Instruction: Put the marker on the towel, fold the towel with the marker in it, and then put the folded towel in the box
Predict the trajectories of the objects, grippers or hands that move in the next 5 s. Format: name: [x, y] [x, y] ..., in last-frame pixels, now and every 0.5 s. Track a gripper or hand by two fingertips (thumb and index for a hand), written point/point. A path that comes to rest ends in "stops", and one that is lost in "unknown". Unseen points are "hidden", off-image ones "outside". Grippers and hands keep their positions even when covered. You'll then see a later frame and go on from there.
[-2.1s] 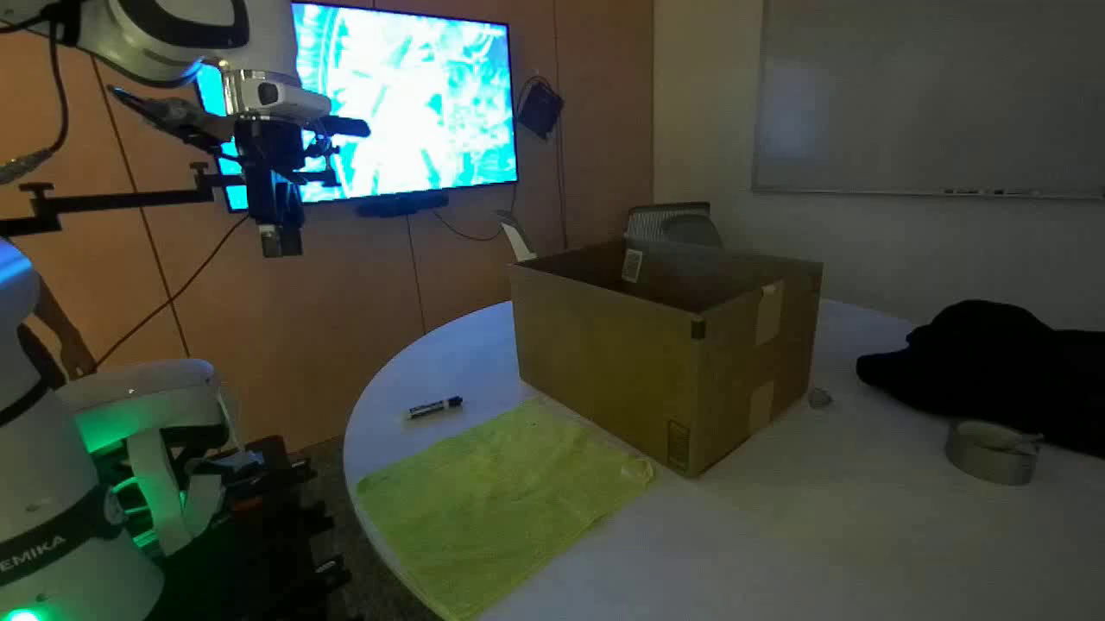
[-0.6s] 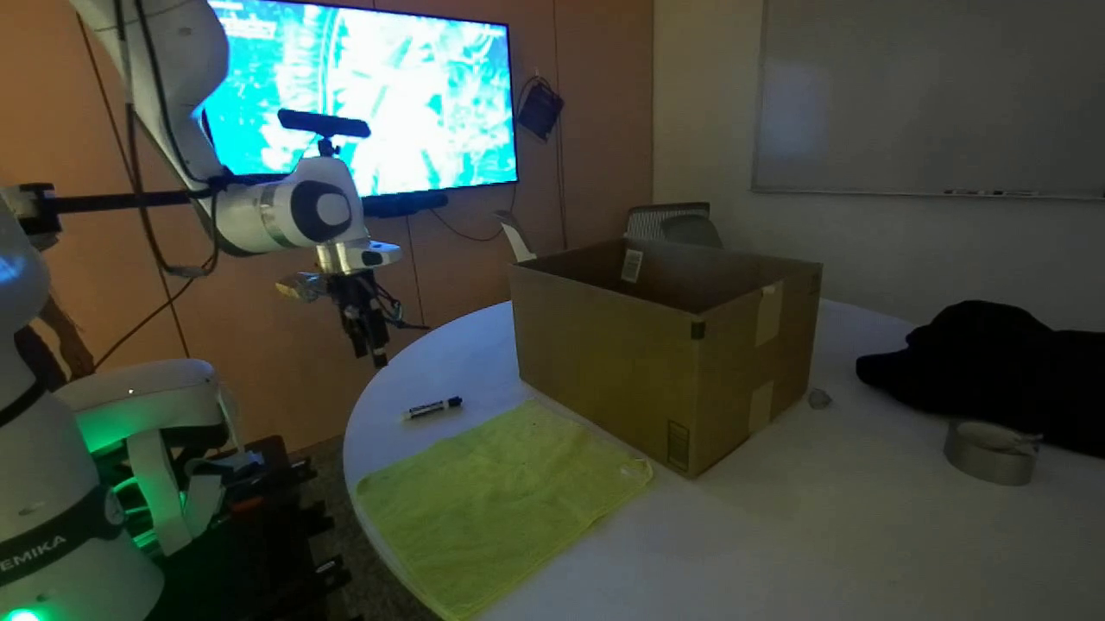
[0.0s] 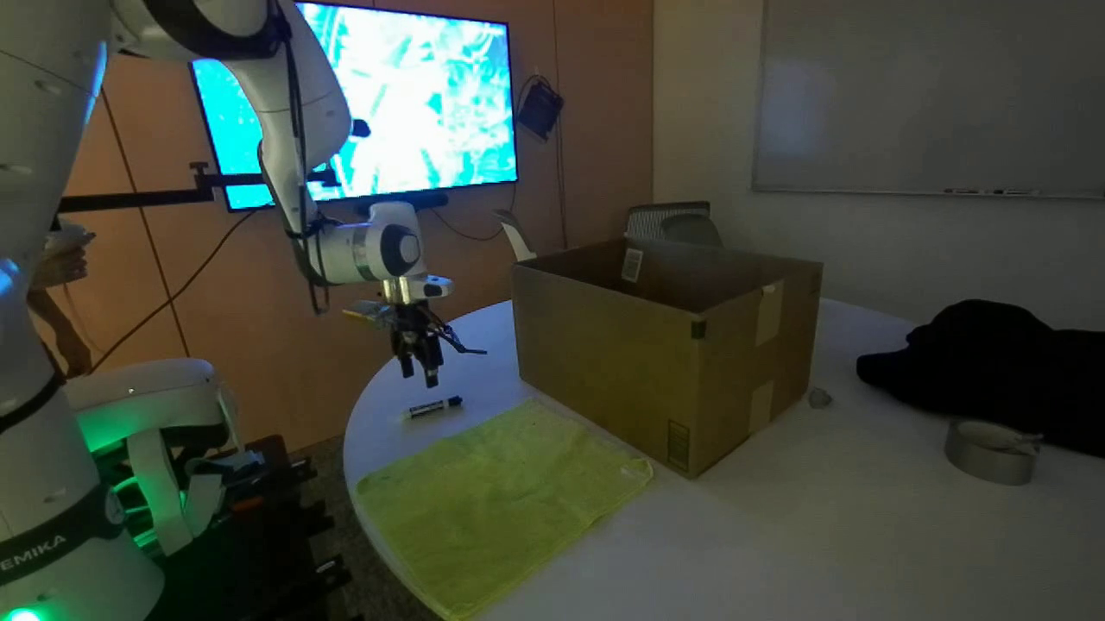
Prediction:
black and white marker: [432, 407] [443, 417] [450, 423] [451, 423] [451, 423] [448, 421] [442, 418] [439, 415] [438, 414] [442, 426] [453, 450]
gripper: [432, 384]/[410, 376] [434, 404]/[413, 392] [447, 407]/[427, 395] [450, 387]/[429, 377] [451, 407]/[432, 395] [441, 439]/[424, 421] [436, 432]/[428, 424] [433, 431]/[428, 426] [430, 426]/[427, 420] [430, 438]/[428, 433] [442, 462]/[440, 458]

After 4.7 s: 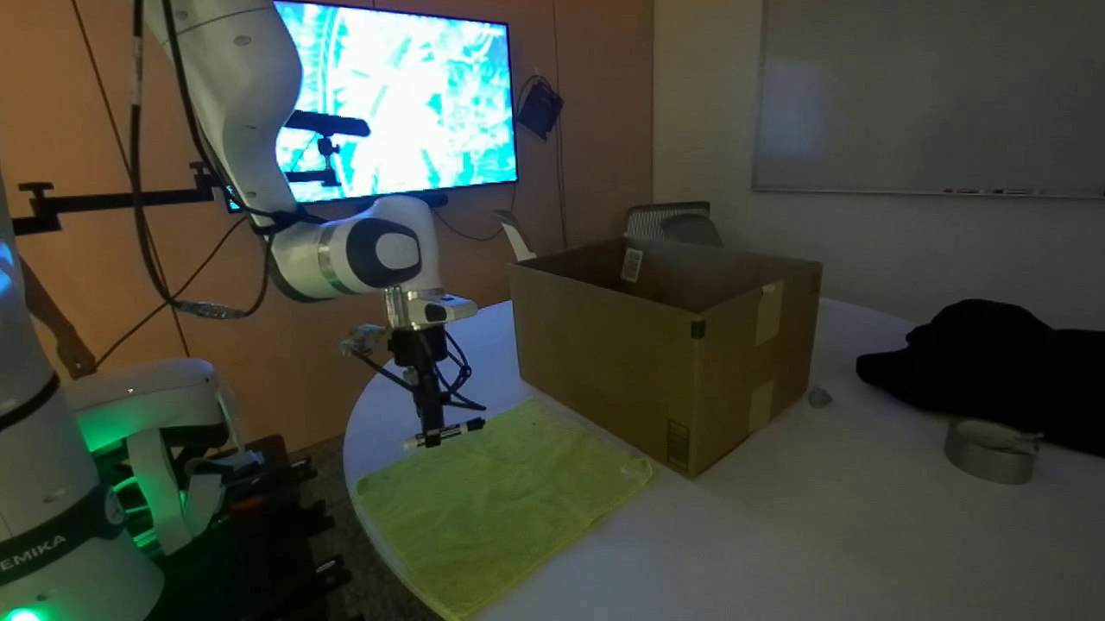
black and white marker: [444, 435] [461, 462] [480, 483] [481, 480] [481, 477] [481, 475] [477, 475] [464, 469] [466, 472] [466, 474] hidden
gripper: [435, 448]/[433, 443] [453, 476]/[450, 472] [474, 496]/[468, 490] [488, 474]/[470, 463] [475, 439]/[449, 429] [450, 459]/[419, 443] [447, 462]/[422, 447] [438, 455]/[430, 452] [442, 442]/[438, 440] [461, 447]/[459, 444] [450, 482]/[448, 472]

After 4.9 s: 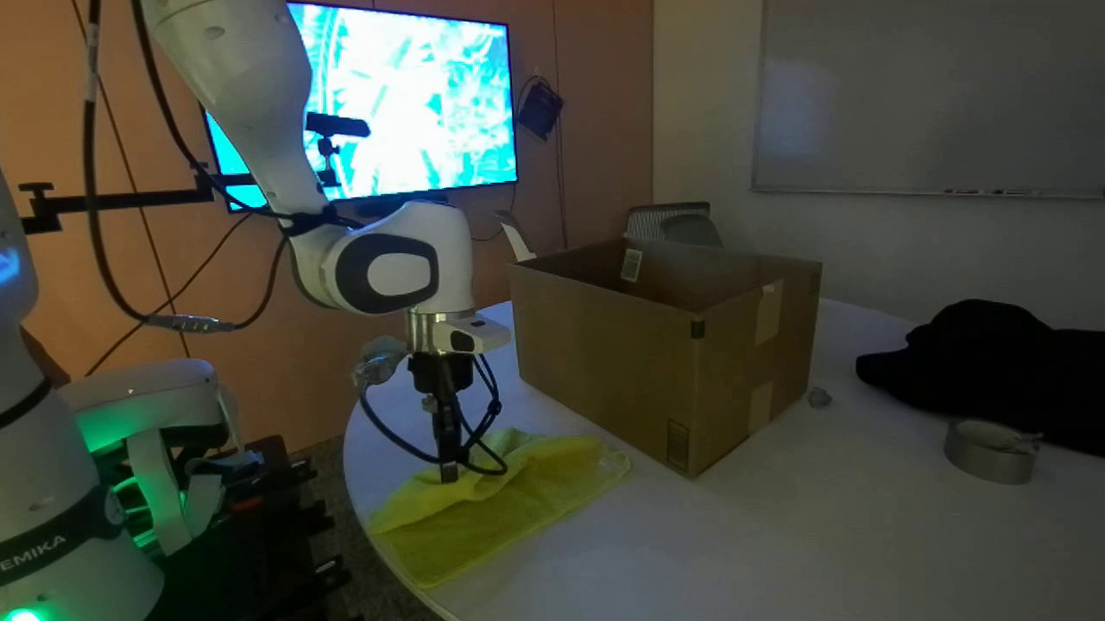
yellow towel: [490, 500] [491, 501] [492, 502] [492, 502] [492, 502] [492, 502] [494, 499] [497, 499] [484, 504] [464, 516] [482, 490]
gripper: [451, 479]/[450, 472] [450, 491]/[449, 465] [446, 517]/[451, 480] [441, 531]/[447, 493] [517, 458]/[501, 431] [550, 440]/[518, 430] [585, 452]/[552, 447] [589, 460]/[567, 455] [564, 455]/[562, 454] [526, 458]/[524, 458] [532, 410]/[531, 410]

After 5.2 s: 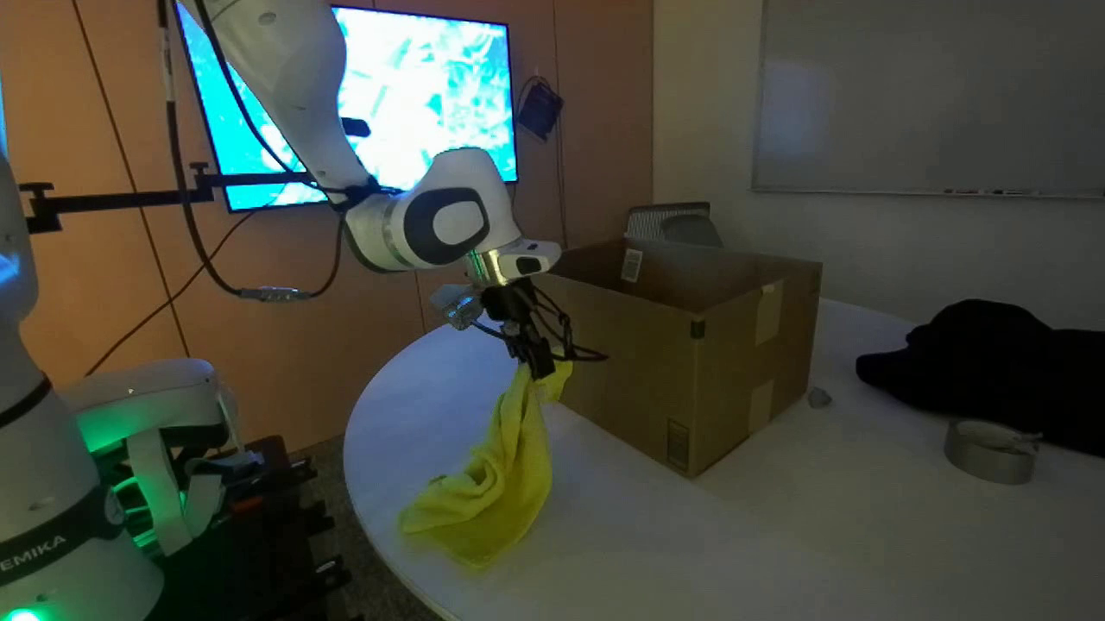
yellow towel: [494, 476] [515, 454] [511, 471] [484, 492] [467, 498] [452, 502] [447, 506] [454, 512] [455, 514] [452, 511] [450, 493]
gripper: [540, 385]/[539, 385] [544, 363]/[543, 362] [514, 419]/[514, 418] [455, 480]/[455, 479] [430, 496]/[433, 484] [442, 468]/[445, 445] [442, 478]/[443, 451] [465, 508]/[458, 476] [468, 531]/[457, 501] [466, 524]/[460, 514] [459, 506]/[458, 504]

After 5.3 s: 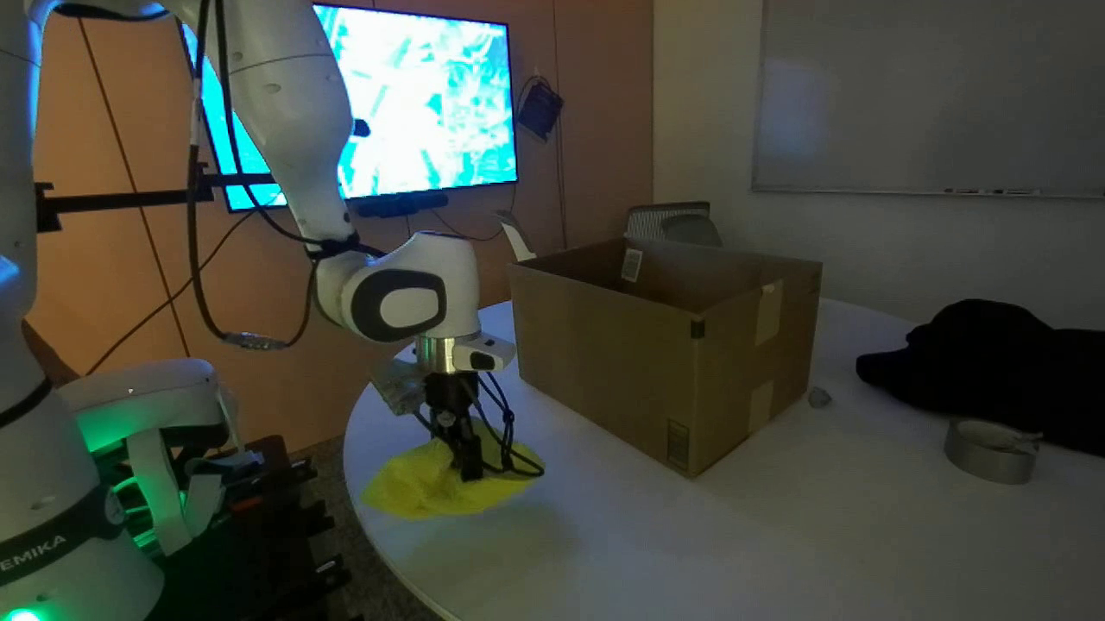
yellow towel: [449, 478] [456, 414] [455, 346] [459, 301] [469, 273] [480, 245] [492, 239] [502, 242] [509, 243] [516, 240] hidden
human hand on the left: outside outside outside outside outside [69, 24]/[97, 45] [86, 35]/[114, 53] outside outside [193, 17]/[218, 33] [188, 16]/[213, 30]
human hand on the right: outside outside [98, 369]/[93, 385] [124, 365]/[123, 378] [166, 359]/[172, 366] [207, 353]/[222, 354] [235, 347]/[249, 352] [256, 342]/[272, 342] [261, 342]/[276, 343] [269, 341]/[284, 340] [273, 339]/[290, 337]
gripper: [458, 482]/[457, 481] [466, 422]/[465, 422] [465, 355]/[464, 355] [462, 297]/[461, 296] [473, 266]/[472, 265] [485, 257]/[483, 256] [497, 252]/[496, 252] [508, 255]/[508, 254] [515, 258]/[515, 257] [522, 250]/[522, 250] [530, 251]/[530, 251]

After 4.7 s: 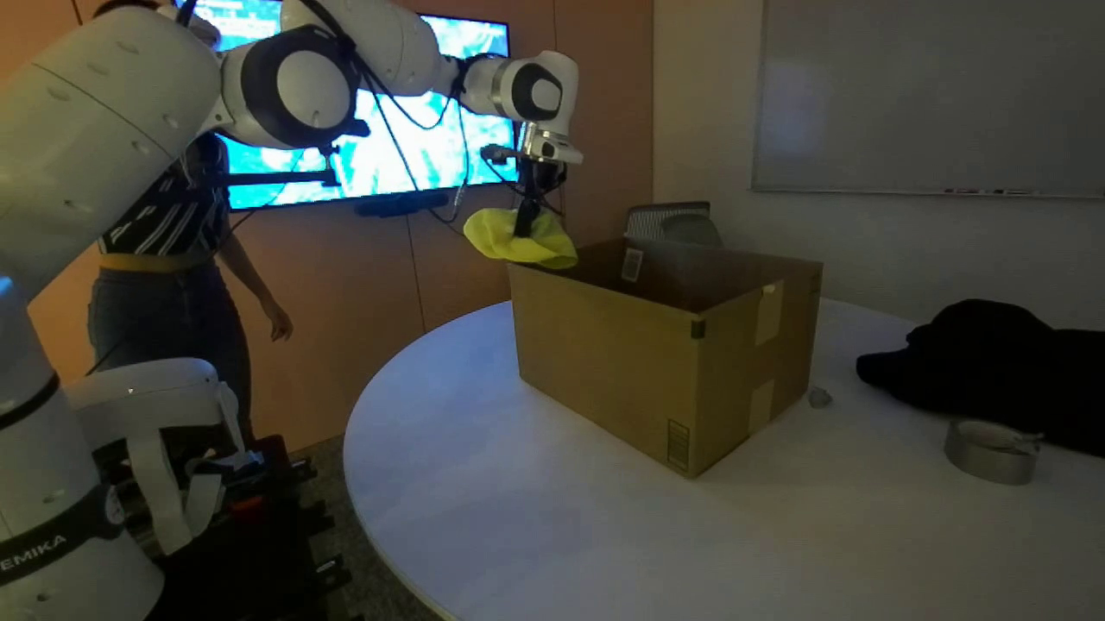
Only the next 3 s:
human hand on the left: [193, 17]/[218, 33] [184, 14]/[208, 28] [174, 11]/[199, 24] [166, 9]/[192, 21] outside outside outside
human hand on the right: [273, 340]/[288, 338] [273, 338]/[291, 336] [273, 336]/[293, 334] [269, 336]/[291, 334] [249, 344]/[272, 342] [229, 351]/[252, 349] [218, 355]/[240, 354]
gripper: [524, 251]/[524, 251] [541, 251]/[541, 251] [574, 245]/[574, 245] [585, 253]/[582, 249] [546, 213]/[543, 214] [495, 165]/[497, 176] [493, 161]/[499, 174]

